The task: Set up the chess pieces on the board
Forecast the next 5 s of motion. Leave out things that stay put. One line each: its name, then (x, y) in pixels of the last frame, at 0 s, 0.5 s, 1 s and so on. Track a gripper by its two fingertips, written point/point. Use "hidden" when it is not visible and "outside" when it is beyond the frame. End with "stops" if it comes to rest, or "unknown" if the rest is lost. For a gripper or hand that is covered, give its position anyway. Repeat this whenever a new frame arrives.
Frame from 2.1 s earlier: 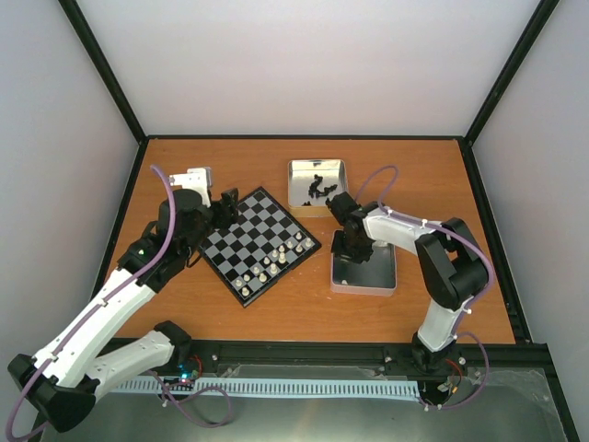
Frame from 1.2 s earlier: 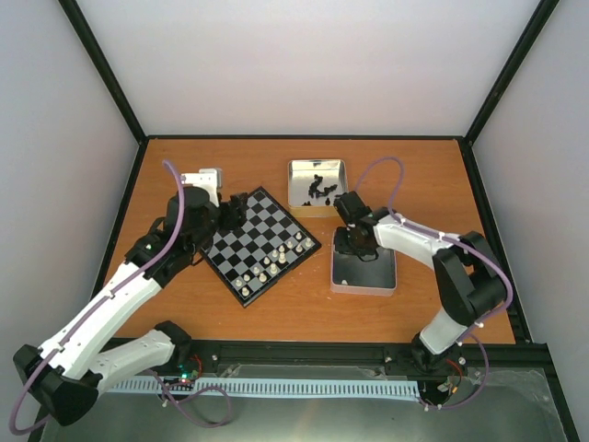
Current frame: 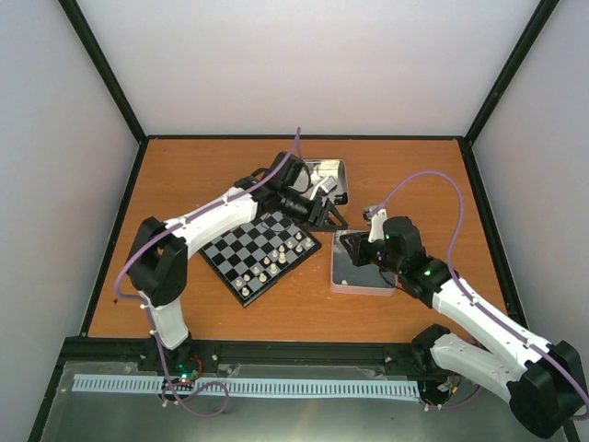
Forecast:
left gripper: (342, 229)/(348, 226) (341, 230)/(347, 227) (341, 231)/(345, 228) (341, 232)/(344, 229) (305, 244)/(307, 241) (278, 256)/(281, 252) (286, 257)/(289, 253) stops
right gripper: (340, 239)/(342, 236) (337, 240)/(340, 237) (336, 240)/(340, 237) (333, 241)/(341, 235) (343, 241)/(352, 235) (349, 243)/(357, 237) (351, 244)/(359, 237) (352, 244)/(360, 237) stops

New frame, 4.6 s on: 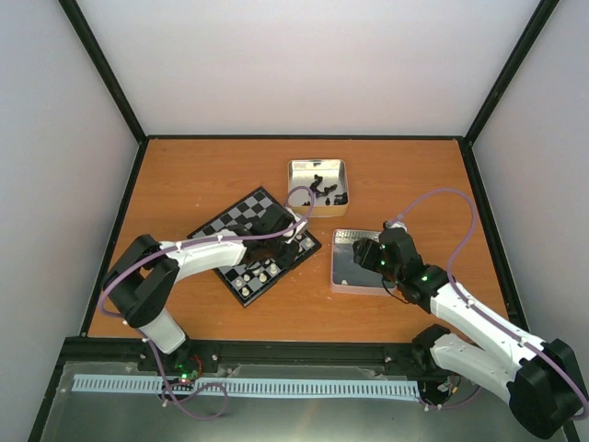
left gripper: (290, 257)/(294, 253) (290, 257)/(294, 253) (290, 257)/(294, 253) (290, 257)/(294, 253) (290, 257)/(294, 253) (290, 257)/(294, 253) (287, 260)/(293, 254) (284, 261)/(290, 255) (281, 263)/(287, 256) stops

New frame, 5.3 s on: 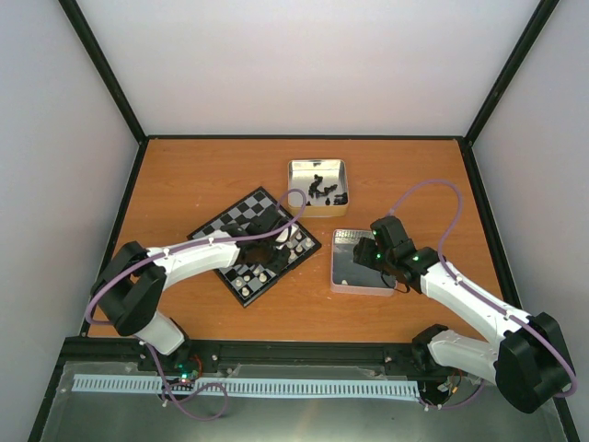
small white chess piece: (344, 282) (344, 282) (344, 287) (344, 288) (344, 288) (343, 284) (334, 276) (325, 264) (365, 245) hidden (330, 244)
left gripper: (278, 266)/(285, 258) (272, 246)/(281, 232) (267, 230)/(277, 211) (269, 218)/(279, 197) (271, 211)/(280, 190) (268, 211)/(278, 189) (266, 213)/(277, 190) (266, 215)/(277, 192) (268, 217)/(279, 194) (265, 221)/(275, 198) (257, 230)/(268, 207)
right gripper: (354, 253)/(361, 240) (354, 272)/(357, 256) (350, 284)/(351, 267) (347, 270)/(348, 252) (348, 248)/(347, 230) (351, 241)/(346, 224) (356, 240)/(351, 224) (372, 254)/(364, 240) (388, 274)/(374, 262) (376, 263)/(364, 250) (353, 259)/(345, 241)

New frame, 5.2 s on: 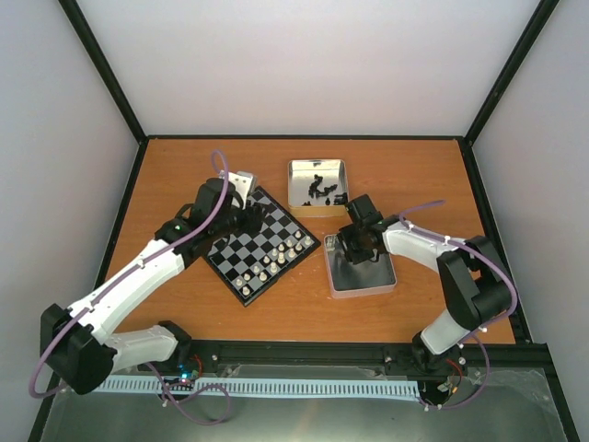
small white chess piece: (330, 244) (330, 244) hidden (334, 236) (320, 217) (295, 219) (290, 226) hidden hidden hidden hidden
left gripper: (255, 233)/(265, 210) (254, 235)/(264, 211) (254, 235)/(264, 211) (257, 237)/(266, 213) (277, 246)/(279, 223) (299, 238)/(296, 227) (294, 233)/(292, 225) (294, 245)/(293, 239) (294, 248)/(294, 243) (292, 253)/(291, 247) (278, 256)/(279, 245)
right gripper: (345, 258)/(338, 239) (337, 257)/(332, 238) (334, 247)/(331, 240) (337, 237)/(335, 232) (321, 218)/(322, 213) (297, 215)/(296, 210) (295, 222)/(292, 216) (295, 237)/(291, 230) (291, 244)/(289, 239) (290, 252)/(288, 247) (286, 252)/(285, 247)

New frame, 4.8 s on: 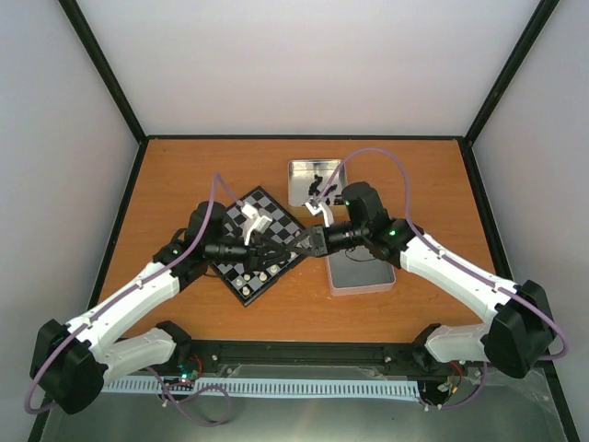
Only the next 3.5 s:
left gripper: (291, 255)/(290, 248) (249, 259)/(254, 239) (220, 243)/(207, 234) (210, 234)/(185, 232) (210, 233)/(186, 231) (212, 227)/(180, 226) (196, 221)/(159, 218) (164, 216)/(123, 214)
right gripper: (288, 250)/(286, 245) (282, 256)/(281, 251) (262, 278)/(262, 272) (253, 288)/(252, 282) (253, 287)/(252, 281) (251, 282)/(248, 270) (308, 265)/(307, 242) (393, 259)/(397, 223)

